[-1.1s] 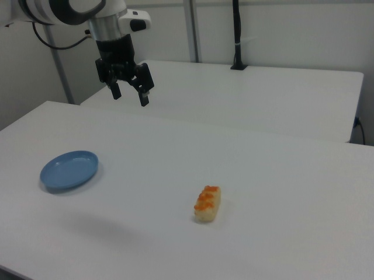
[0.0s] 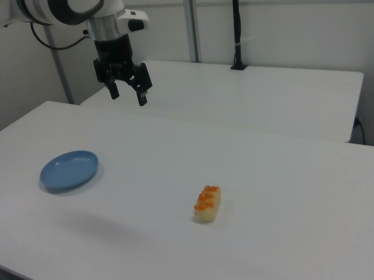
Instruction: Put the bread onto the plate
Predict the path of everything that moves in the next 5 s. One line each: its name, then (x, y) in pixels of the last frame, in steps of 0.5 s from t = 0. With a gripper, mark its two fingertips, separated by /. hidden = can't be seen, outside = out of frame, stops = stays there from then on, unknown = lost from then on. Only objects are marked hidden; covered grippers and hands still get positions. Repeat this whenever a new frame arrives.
orange-topped bread: (207, 204) (207, 204) (207, 204) (207, 204) (207, 204) (207, 204) (207, 204) (208, 204) (183, 195) (135, 177) (87, 159)
gripper: (143, 104)/(117, 99) (143, 105)/(117, 99) (143, 105)/(117, 99) (145, 106)/(120, 100) (153, 112)/(127, 106) (196, 153)/(168, 148) (218, 185)/(191, 180) (222, 200)/(198, 196) (211, 199)/(206, 198) (138, 147)/(136, 146) (75, 144)/(74, 144)

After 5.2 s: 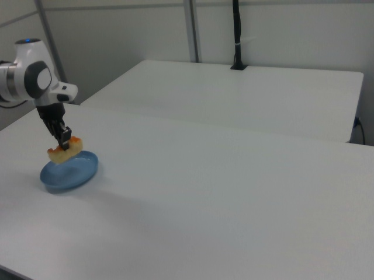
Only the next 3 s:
orange-topped bread: (65, 150) (66, 157) (67, 163) (67, 167) stops
gripper: (65, 150)/(64, 149) (69, 162)/(68, 161) (73, 163)/(62, 156) (86, 141)/(73, 133) (116, 108)/(98, 102) (149, 105)/(123, 102) (152, 106)/(125, 104)

